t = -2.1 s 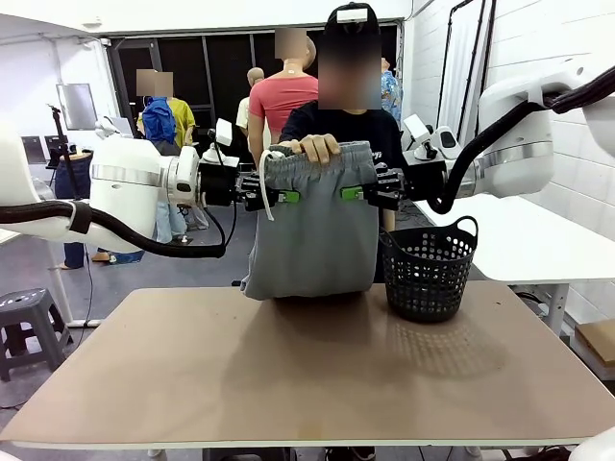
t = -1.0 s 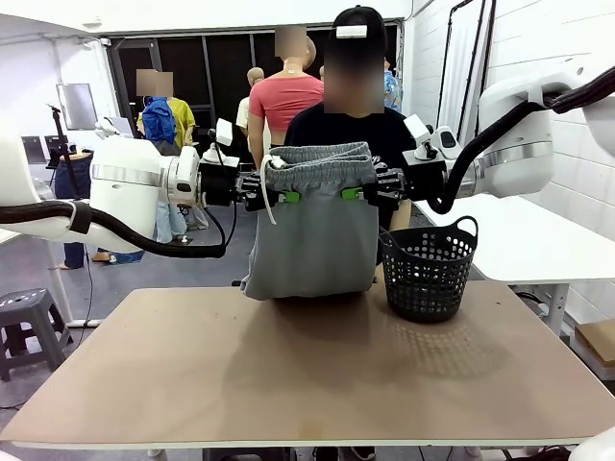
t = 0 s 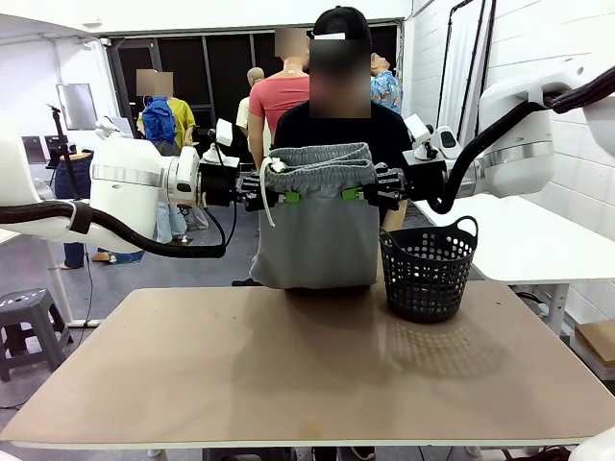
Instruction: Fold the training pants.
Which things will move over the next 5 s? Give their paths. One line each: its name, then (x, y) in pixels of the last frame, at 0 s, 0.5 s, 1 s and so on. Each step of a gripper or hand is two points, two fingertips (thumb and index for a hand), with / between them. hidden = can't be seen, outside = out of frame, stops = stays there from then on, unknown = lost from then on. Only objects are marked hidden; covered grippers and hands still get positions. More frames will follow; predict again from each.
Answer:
grey training pants: (317, 217) (317, 218) (317, 218) (317, 218) (317, 220) (318, 226) (319, 232) (318, 238) stops
hand on the left: (282, 255)/(274, 266) (282, 255)/(274, 266) (282, 255)/(274, 266) (282, 252)/(274, 264) (282, 248)/(274, 260) (284, 240)/(276, 251) (286, 229)/(279, 240) (286, 219)/(280, 229) (286, 213)/(280, 222) stops
hand on the right: (367, 263)/(363, 276) (367, 263)/(363, 276) (367, 264)/(363, 277) (366, 264)/(363, 277) (365, 259)/(361, 271) (363, 243)/(359, 254) (362, 228)/(358, 239) (362, 215)/(359, 226) (362, 209)/(360, 220) stops

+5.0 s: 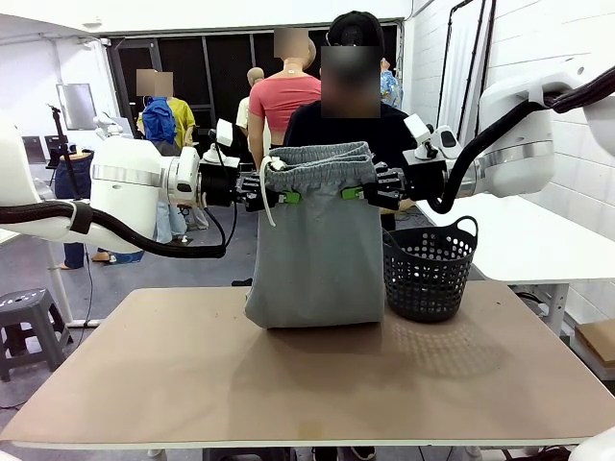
grey training pants: (318, 239) (318, 240) (318, 240) (318, 240) (317, 244) (316, 249) (316, 254) stops
hand on the left: (286, 209)/(280, 219) (286, 209)/(280, 219) (286, 209)/(280, 219) (285, 203)/(278, 212) (279, 165)/(277, 171) (276, 143)/(272, 148) (277, 146)/(266, 150) (311, 146)/(323, 138) (321, 151)/(335, 148) (323, 156)/(332, 165) (324, 158)/(331, 171)
hand on the right: (362, 206)/(360, 217) (363, 206)/(361, 217) (364, 206)/(362, 217) (366, 200)/(364, 210) (364, 163)/(369, 170) (359, 143)/(366, 150) (352, 147)/(357, 158) (348, 150)/(342, 168) (358, 136)/(351, 152) (371, 118)/(365, 129) (382, 193)/(382, 206)

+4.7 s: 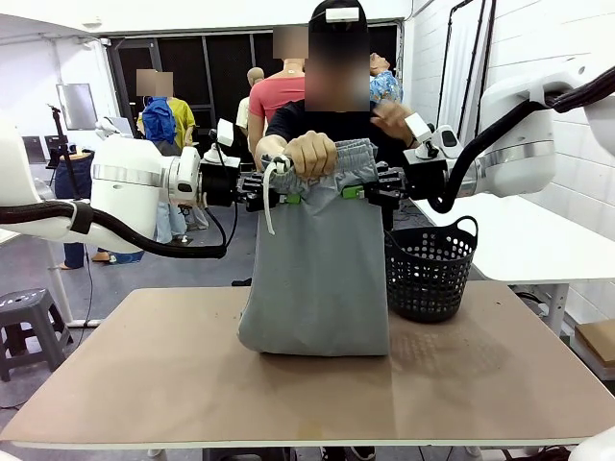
hand on the right: (377, 110)/(371, 120) (386, 249)/(389, 264) (390, 255)/(394, 270) stops
robot's left gripper: (300, 197)/(300, 196) (300, 197)/(300, 196) (300, 197)/(300, 196) (300, 197)/(300, 196) (300, 197)/(300, 196) (300, 197)/(300, 196) (296, 199)/(295, 191) (291, 202)/(291, 186) (285, 208)/(285, 189) (275, 209)/(274, 190) (270, 212)/(267, 194)
robot's right gripper: (341, 191)/(342, 192) (341, 191)/(342, 192) (341, 191)/(342, 192) (341, 191)/(342, 192) (341, 191)/(342, 192) (342, 191)/(342, 192) (342, 187)/(345, 197) (345, 184)/(350, 204) (346, 182)/(352, 203) (351, 182)/(356, 201) (362, 179)/(365, 199)

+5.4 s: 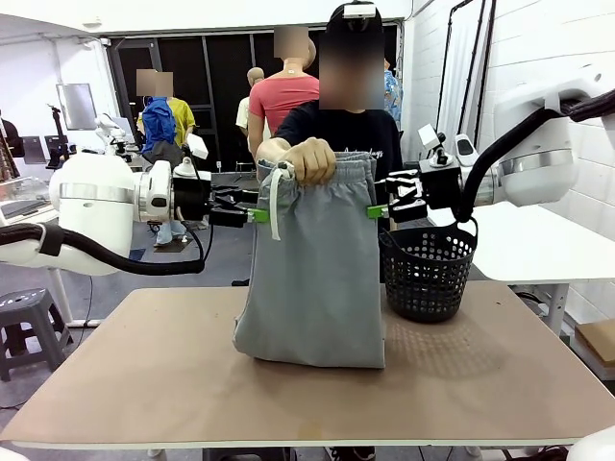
robot's left gripper: (268, 216)/(263, 198) (266, 219)/(259, 201) (267, 224)/(261, 206) (269, 226)/(266, 208) (274, 228)/(273, 210) (276, 230)/(276, 211) (280, 233)/(280, 214) (286, 233)/(288, 215) (293, 226)/(294, 212) (299, 225)/(299, 212) (307, 218)/(306, 207)
robot's right gripper: (366, 189)/(367, 210) (372, 200)/(370, 220) (366, 205)/(366, 224) (361, 207)/(363, 225) (359, 207)/(363, 225) (359, 209)/(366, 226) (360, 211)/(367, 229) (351, 213)/(354, 229) (344, 211)/(346, 227) (340, 203)/(342, 218) (337, 204)/(339, 217)

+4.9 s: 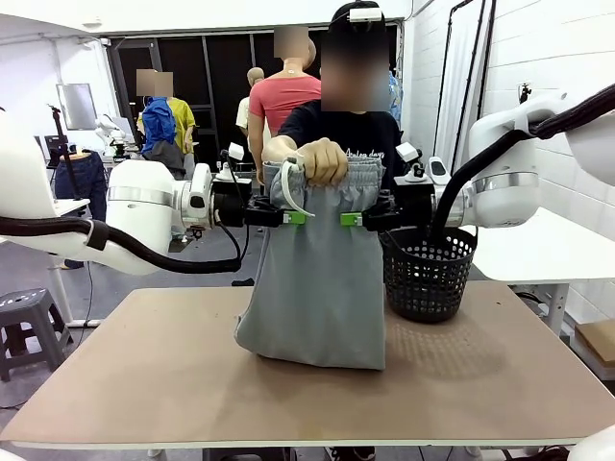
hand on the left: (334, 169)/(337, 182) (332, 168)/(334, 181) (332, 170)/(334, 183) (331, 172)/(334, 186) (331, 173)/(338, 184) (333, 171)/(348, 174) (348, 157)/(347, 166) outside outside outside outside

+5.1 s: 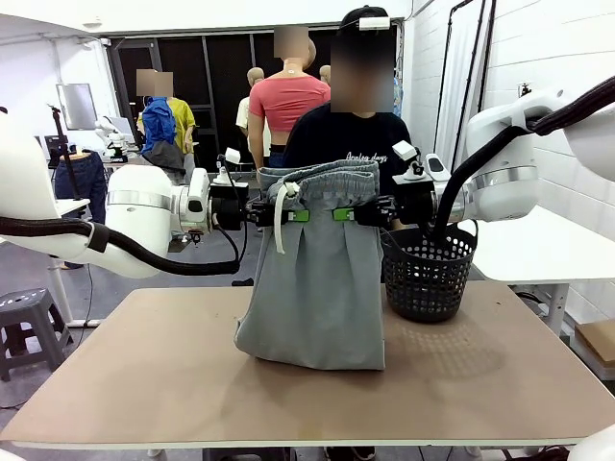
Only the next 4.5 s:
grey training pants: (315, 270) (315, 270) (315, 270) (312, 270) (308, 271) (307, 253) (301, 214) (300, 209) (301, 213) (302, 215)
black perforated basket: (428, 270) (428, 270) (428, 270) (431, 261) (435, 252) (440, 231) (463, 216) (476, 214) (485, 215) (491, 215)
hand on the left: outside outside outside outside (389, 217)/(406, 228) (415, 206)/(434, 213) (452, 195)/(471, 196) (458, 193)/(475, 196) (456, 194)/(470, 199) (455, 194)/(467, 201)
hand on the right: outside outside outside outside (437, 213)/(451, 224) (428, 196)/(444, 204) (443, 186)/(457, 191) (453, 185)/(465, 191) (460, 186)/(470, 194) (464, 186)/(473, 196)
robot's left gripper: (309, 215)/(309, 214) (309, 215)/(309, 214) (309, 215)/(309, 214) (305, 218)/(305, 217) (298, 219)/(298, 219) (302, 189)/(302, 189) (295, 144)/(294, 144) (296, 146)/(295, 146) (297, 156)/(296, 155) (301, 142)/(300, 141)
robot's right gripper: (333, 213)/(333, 214) (333, 213)/(333, 214) (333, 213)/(333, 214) (329, 215)/(330, 216) (323, 214)/(324, 215) (318, 186)/(318, 187) (310, 146)/(310, 147) (310, 145)/(310, 146) (314, 156)/(315, 157) (316, 144)/(316, 145)

